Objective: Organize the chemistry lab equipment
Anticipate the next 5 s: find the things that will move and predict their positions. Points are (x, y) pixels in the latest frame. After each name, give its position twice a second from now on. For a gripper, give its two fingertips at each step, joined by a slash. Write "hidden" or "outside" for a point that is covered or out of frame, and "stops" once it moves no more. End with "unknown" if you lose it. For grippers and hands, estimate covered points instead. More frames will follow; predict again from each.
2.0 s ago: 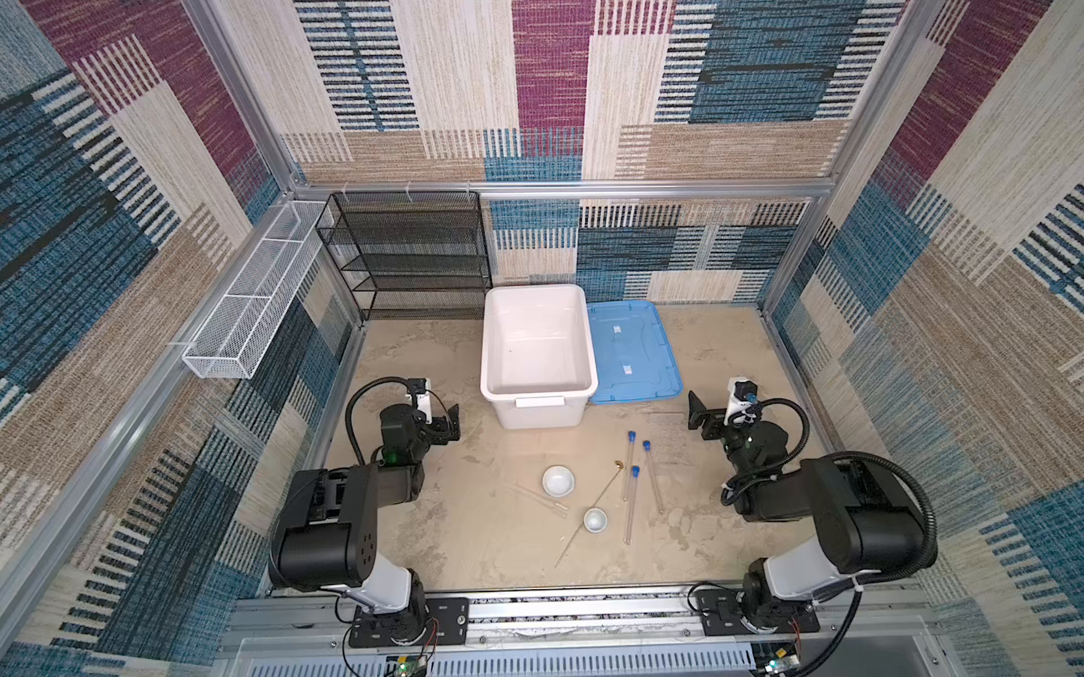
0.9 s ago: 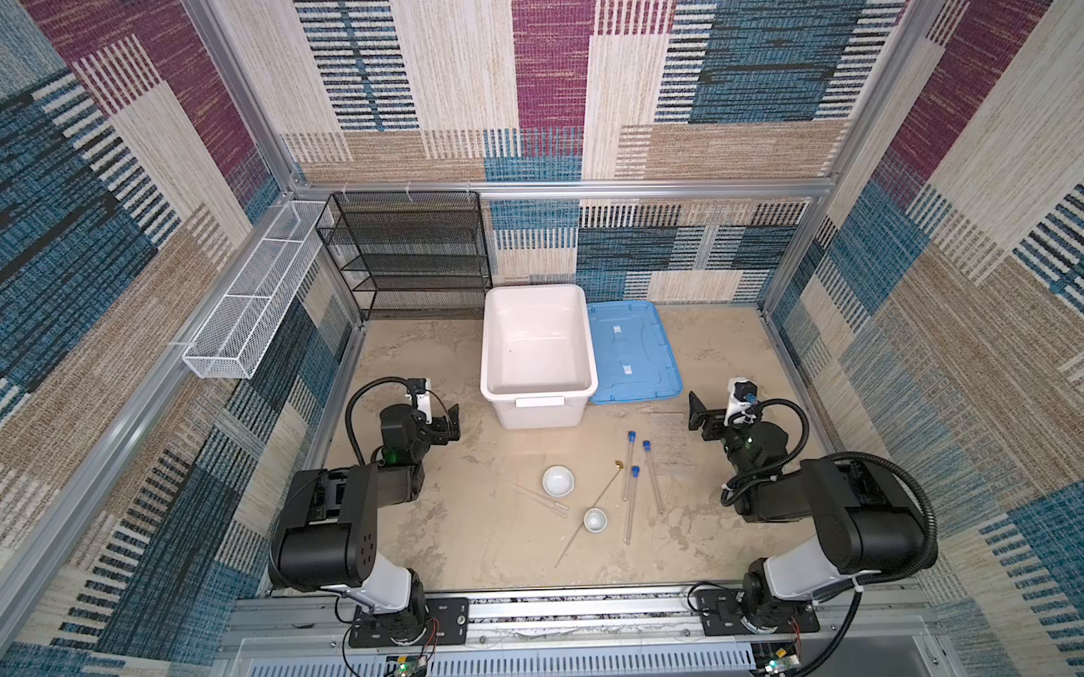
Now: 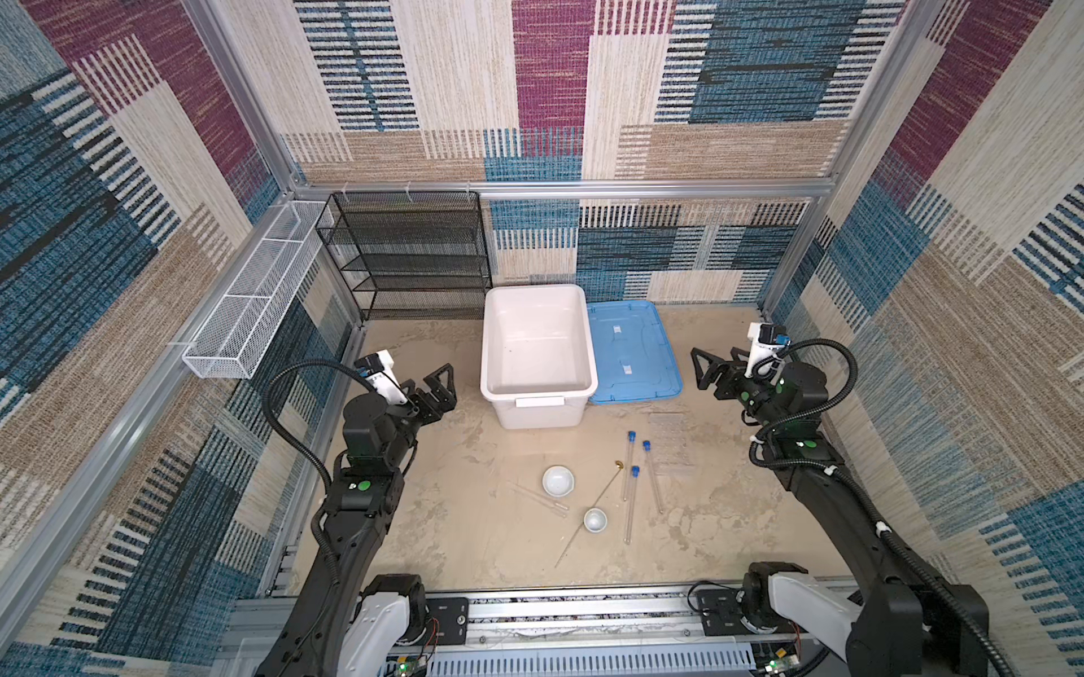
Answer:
blue-capped test tube: (628, 465) (628, 465) (628, 465) hidden hidden hidden hidden hidden (639, 445) stops
robot's left gripper: (412, 382)/(448, 367) (532, 411)/(569, 422) (615, 478)/(635, 491) (621, 485)/(633, 491) (621, 479)/(631, 483) (622, 480)/(629, 483) (624, 479)/(633, 483) (624, 481)/(628, 483) (630, 470)/(634, 472) stops
robot's right gripper: (694, 350)/(731, 350) (678, 388)/(707, 388) (676, 414)/(704, 419) (674, 430)/(700, 436) (674, 429)/(700, 435) (674, 428)/(701, 435) (675, 427)/(702, 433) (675, 425)/(702, 432) (673, 417)/(699, 423) (662, 410)/(678, 411) (641, 422)/(652, 421)

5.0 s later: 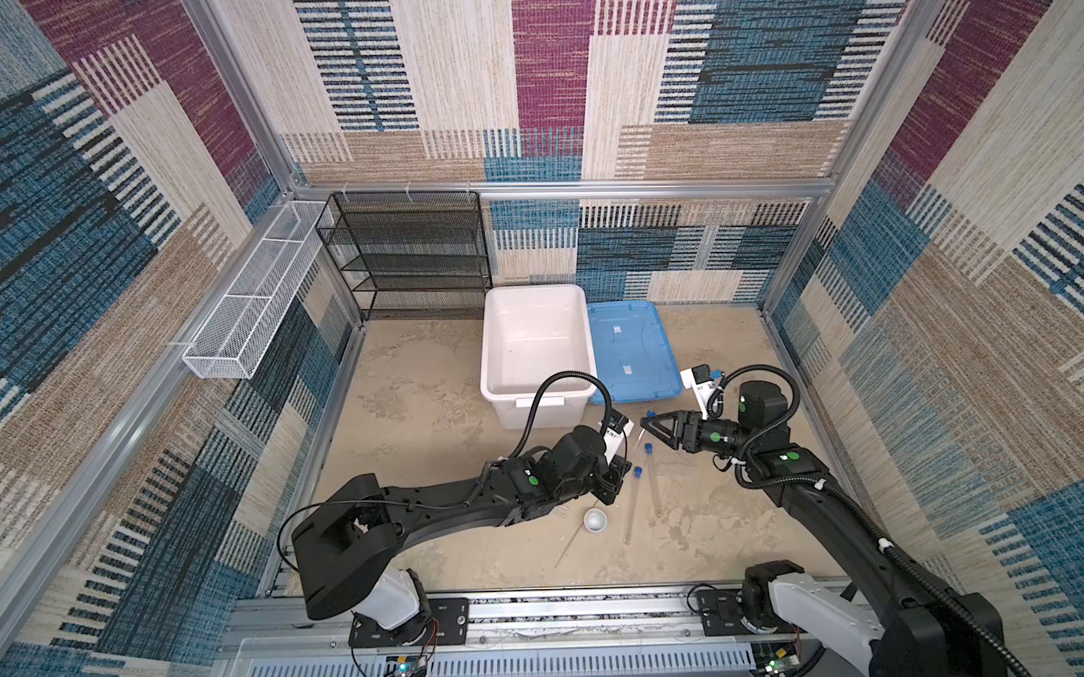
blue-capped test tube: (637, 442) (638, 441) (639, 440) (637, 444) (637, 448) (644, 440) (672, 420) (703, 407) (697, 411) (692, 411) (677, 405)
robot's left gripper: (626, 463)/(630, 466) (628, 460)/(632, 463) (627, 461)/(631, 464) (620, 457)/(624, 461) (616, 460)/(619, 464) (607, 448)/(631, 476) (621, 433)/(661, 445) (634, 449)/(674, 455) (631, 454)/(671, 461) stops
robot's right gripper: (641, 422)/(652, 421) (637, 424)/(643, 424) (638, 415)/(644, 415) (636, 421)/(641, 421) (637, 428)/(640, 428) (639, 426)/(642, 426) (672, 384)/(678, 384) (702, 385)/(710, 385) (697, 392)/(705, 392) (693, 394)/(701, 395) (678, 385)/(686, 385)

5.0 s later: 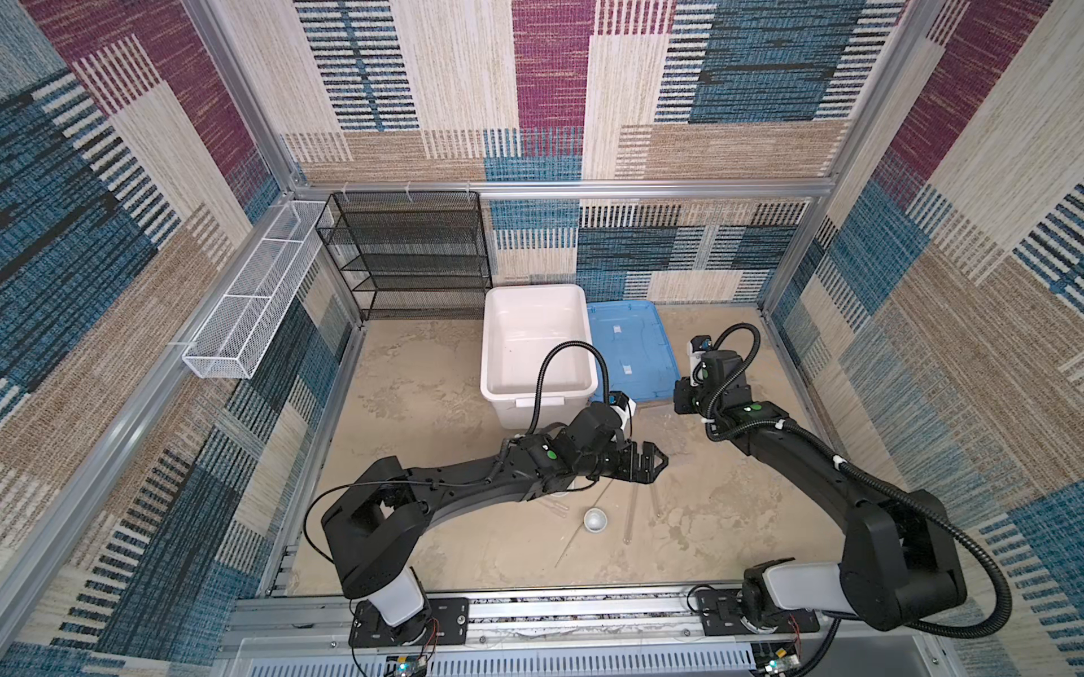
blue-capped test tube: (632, 504) (632, 504) (632, 504) (632, 504) (632, 504) (632, 504) (633, 503) (634, 498) (635, 489) (639, 467) (616, 459)
robot's left gripper: (627, 456)/(667, 461) (623, 455)/(664, 462) (610, 466)/(644, 477) (617, 499)/(642, 511) (621, 510)/(641, 522) (620, 511)/(634, 521) (618, 510)/(627, 516) (616, 508)/(622, 512) (629, 500)/(635, 503) (633, 482)/(638, 485) (612, 475)/(618, 478)
robot's right gripper: (678, 385)/(686, 385) (666, 386)/(700, 385) (666, 385)/(708, 388) (659, 436)/(695, 444) (663, 434)/(700, 444) (671, 431)/(710, 441) (671, 431)/(710, 441) (669, 432)/(707, 441) (669, 418)/(704, 424) (659, 397)/(690, 396) (639, 415)/(659, 412)

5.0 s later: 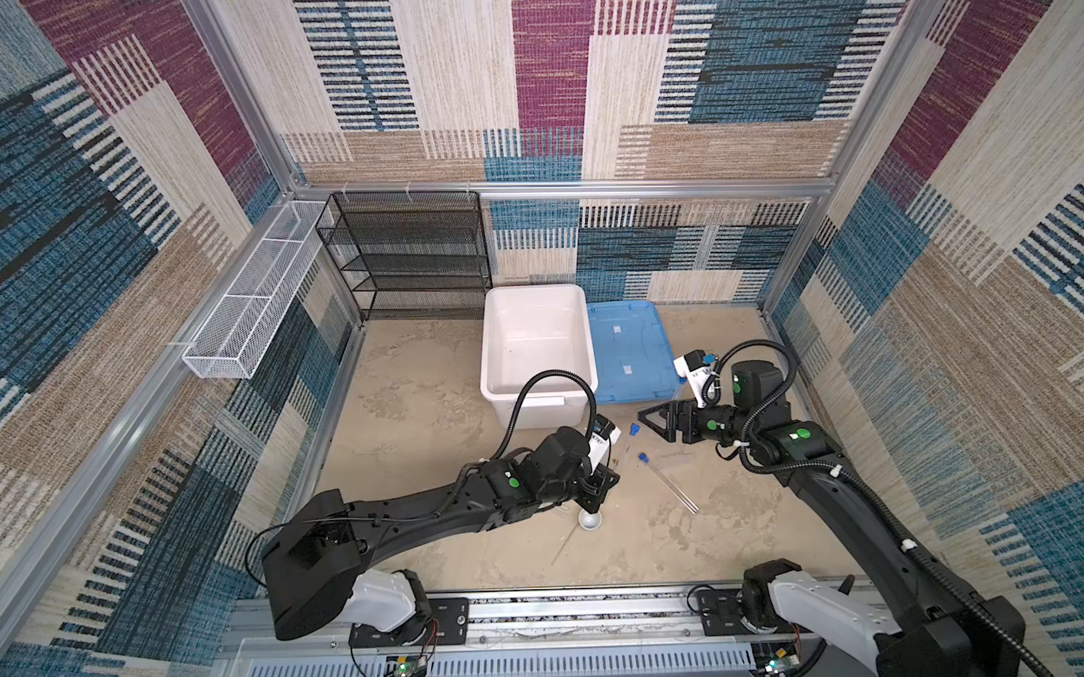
blue-capped test tube: (616, 459) (618, 458) (619, 458) (620, 457) (620, 456) (635, 446) (661, 430) (686, 414) stops
robot's left gripper: (612, 475)/(618, 478) (614, 469)/(619, 473) (616, 470)/(620, 474) (618, 471)/(623, 475) (619, 471)/(624, 475) (607, 461)/(638, 484) (615, 441)/(656, 456) (621, 451)/(662, 462) (621, 454)/(663, 465) stops
robot's right gripper: (639, 415)/(659, 412) (628, 429)/(638, 427) (627, 430)/(633, 428) (629, 431)/(633, 430) (629, 432)/(634, 431) (632, 429)/(636, 428) (664, 396)/(671, 394) (694, 380)/(701, 381) (695, 392)/(704, 392) stops

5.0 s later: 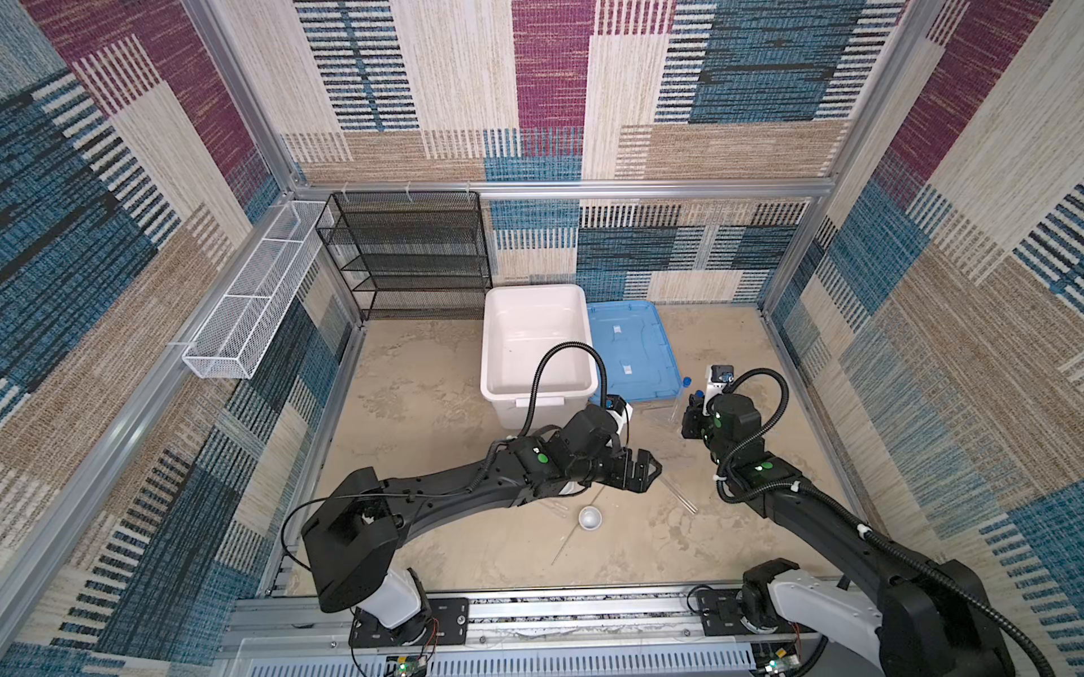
robot's left gripper: (619, 460)/(660, 470) (618, 461)/(659, 471) (614, 458)/(656, 467) (630, 479)/(671, 479) (645, 496)/(687, 489) (642, 494)/(678, 487) (646, 486)/(677, 482) (647, 481)/(670, 480) (644, 483)/(654, 483) (634, 490)/(646, 492) (638, 499)/(647, 502)
robot's right gripper: (691, 397)/(699, 398) (686, 399)/(699, 399) (677, 391)/(723, 395) (686, 385)/(729, 395) (694, 395)/(735, 407) (706, 398)/(749, 412) stops

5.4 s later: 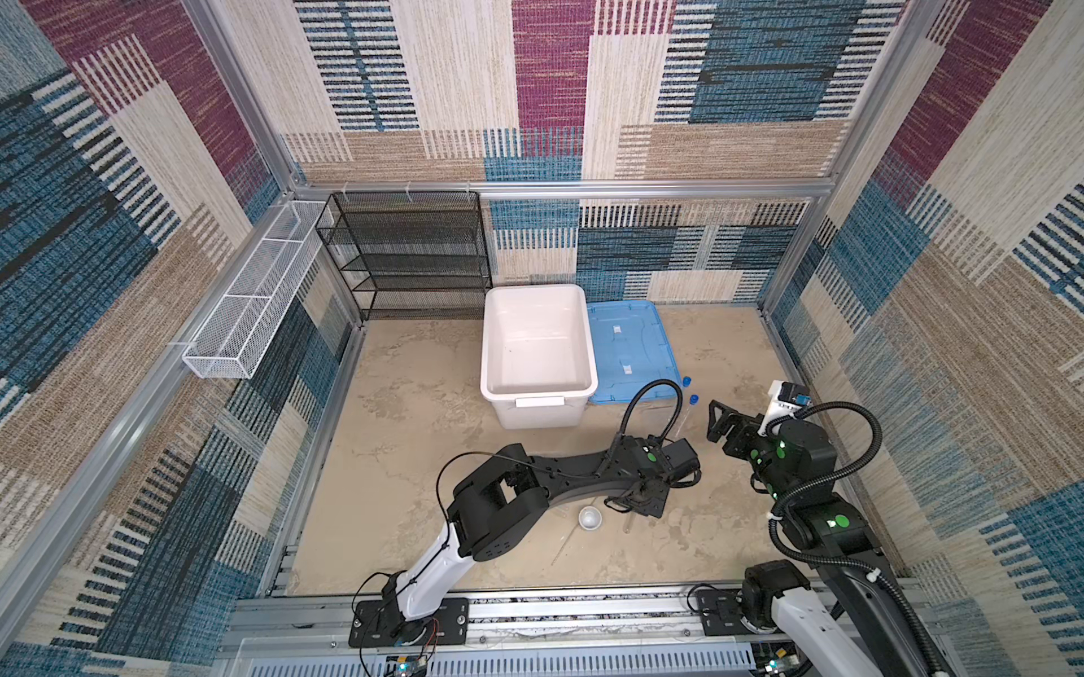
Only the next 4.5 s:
blue-capped test tube: hidden hidden hidden (622, 450) (621, 453) (624, 456) (627, 457) (662, 443) (708, 431) (714, 437)
robot's left gripper: (634, 501)/(641, 503) (629, 492)/(635, 494) (634, 462)/(640, 465) (619, 461)/(625, 464) (619, 463)/(625, 466) (622, 465)/(628, 469) (623, 467)/(629, 471) (621, 450)/(662, 474) (631, 452)/(673, 472) (633, 458)/(675, 477)
robot's right gripper: (712, 403)/(756, 417) (702, 404)/(744, 415) (676, 388)/(711, 387) (644, 412)/(664, 406) (630, 427)/(642, 423) (630, 430)/(636, 428) (631, 431)/(634, 429) (657, 411)/(663, 410) (714, 393)/(722, 393) (718, 404)/(726, 406)

